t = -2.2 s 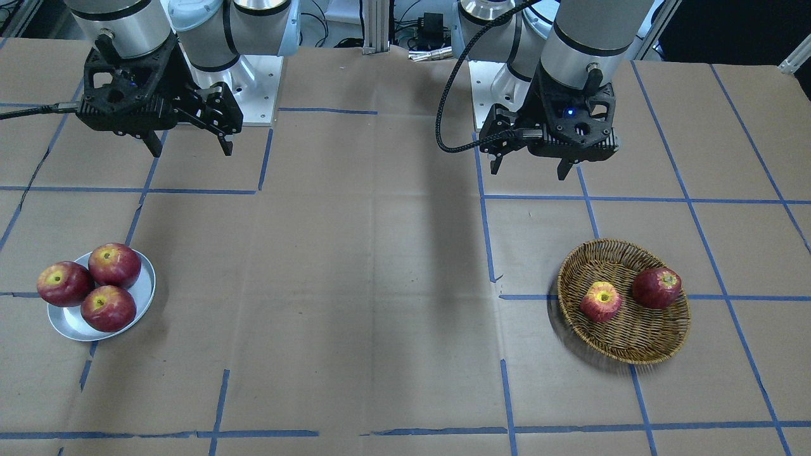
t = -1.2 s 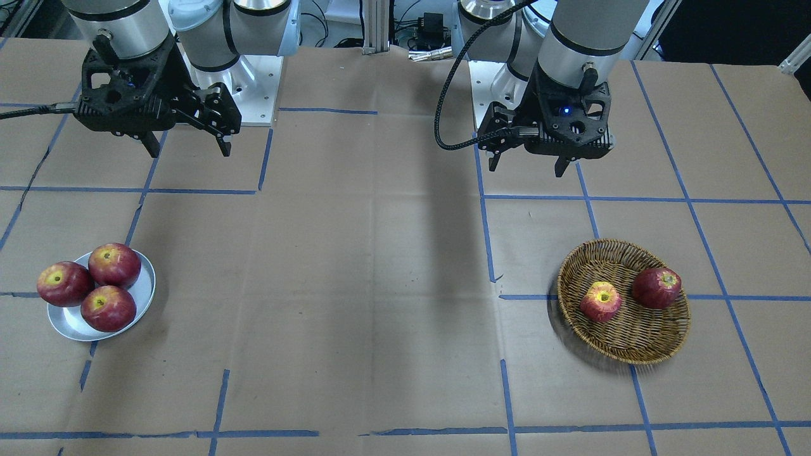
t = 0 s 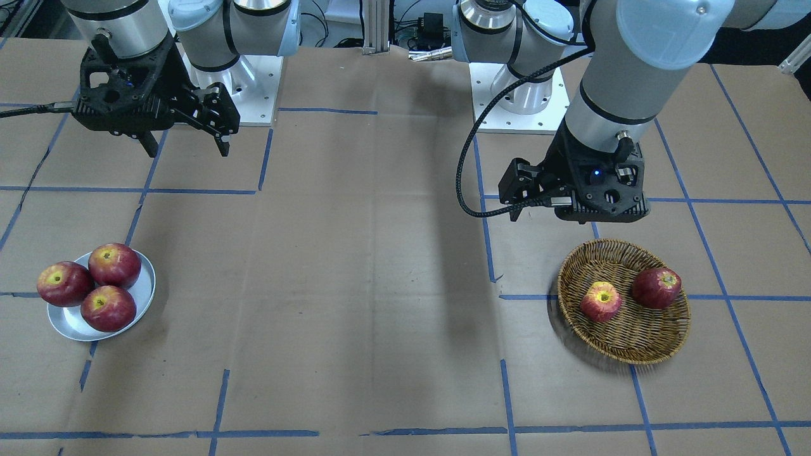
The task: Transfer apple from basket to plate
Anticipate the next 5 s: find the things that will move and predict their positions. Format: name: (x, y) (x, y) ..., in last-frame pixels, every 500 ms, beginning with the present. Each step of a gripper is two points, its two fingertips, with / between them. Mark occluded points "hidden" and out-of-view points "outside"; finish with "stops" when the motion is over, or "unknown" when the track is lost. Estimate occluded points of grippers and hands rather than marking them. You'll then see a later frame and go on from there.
small red-yellow apple: (602, 301) (602, 301) (602, 301) (602, 301) (602, 301) (602, 301) (599, 303) (598, 304) (598, 306) (588, 305) (540, 295)
robot's left gripper: (576, 220)/(515, 217) (591, 265)/(534, 259) (630, 286)/(577, 273) (653, 310)/(602, 293) (642, 307)/(594, 290) (630, 309)/(585, 292) (620, 308)/(577, 291) (618, 310)/(575, 293) (612, 310)/(580, 297) (606, 313)/(581, 302) (551, 303)/(523, 295)

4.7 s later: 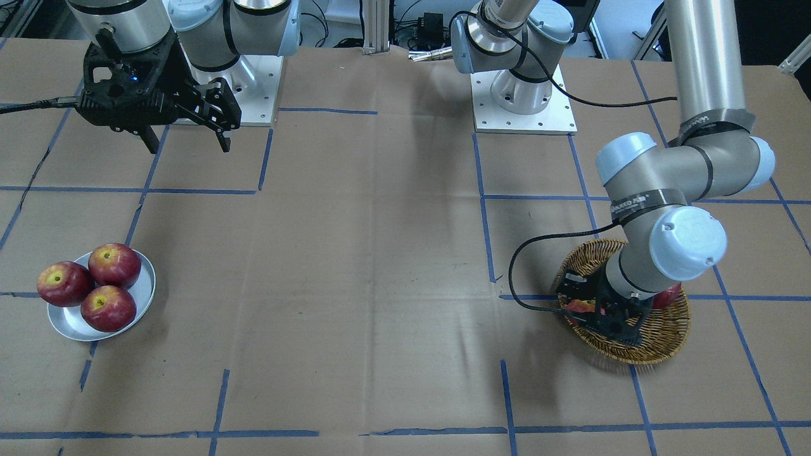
small red-yellow apple: (582, 304) (519, 290) (453, 281) (377, 283) (362, 284) stops
robot's left gripper: (595, 312)/(569, 302) (520, 297)/(492, 290) (426, 283)/(399, 280) (378, 284)/(352, 283) (372, 287)/(347, 285) (373, 289)/(348, 288) (377, 286)/(352, 285) (379, 286)/(350, 285) (388, 283)/(342, 281) (434, 247)/(381, 243) (550, 174)/(489, 163)

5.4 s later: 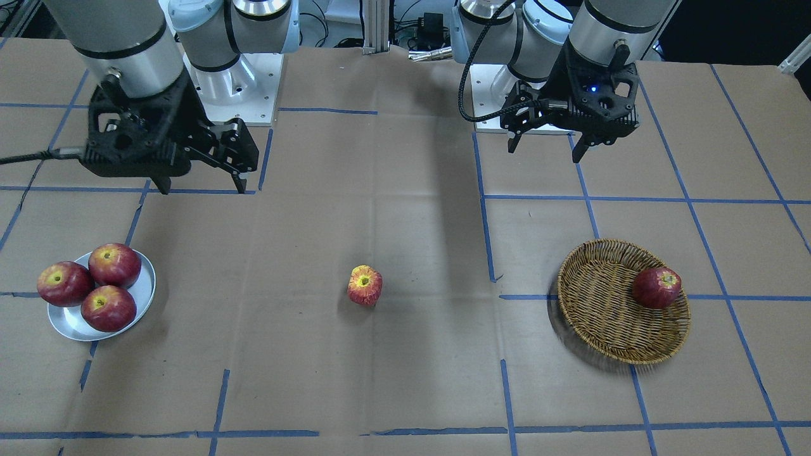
small red-yellow apple: (365, 285) (365, 285) hidden hidden hidden (365, 285) (363, 286) (344, 282) (323, 277) (221, 273) (102, 269)
robot's left gripper: (570, 160)/(512, 151) (573, 150)/(514, 140) (572, 141)/(512, 131) (577, 123)/(517, 116) stops
robot's right gripper: (243, 188)/(174, 188) (342, 235)/(279, 234) (388, 273)/(331, 268) (386, 296)/(335, 292) (384, 294)/(336, 292) (381, 290)/(337, 289) (377, 292)/(344, 292) (376, 297)/(351, 297) (357, 288)/(327, 287) (186, 265)/(150, 266) (82, 260)/(48, 262)

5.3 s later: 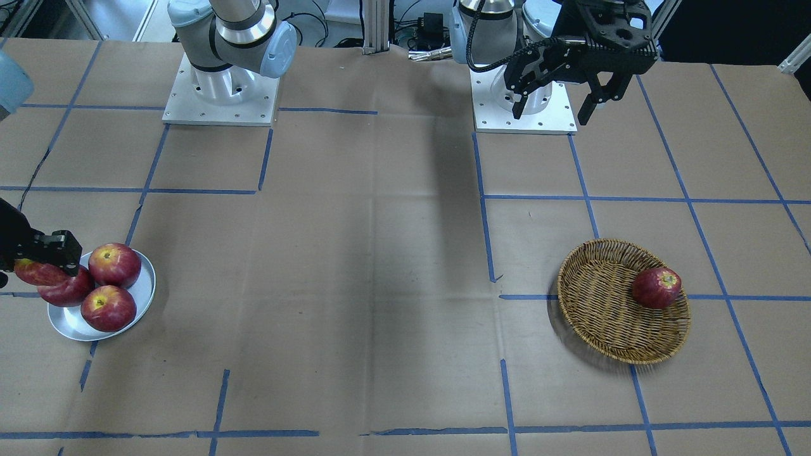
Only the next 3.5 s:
small red-yellow apple: (42, 267) (56, 275) (66, 281) stops
robot's right gripper: (75, 270)/(43, 273) (94, 284)/(65, 288) (97, 282)/(64, 286) (92, 272)/(35, 277) (88, 246)/(22, 253) (133, 207)/(63, 211) (207, 167)/(141, 168) (225, 158)/(161, 158)

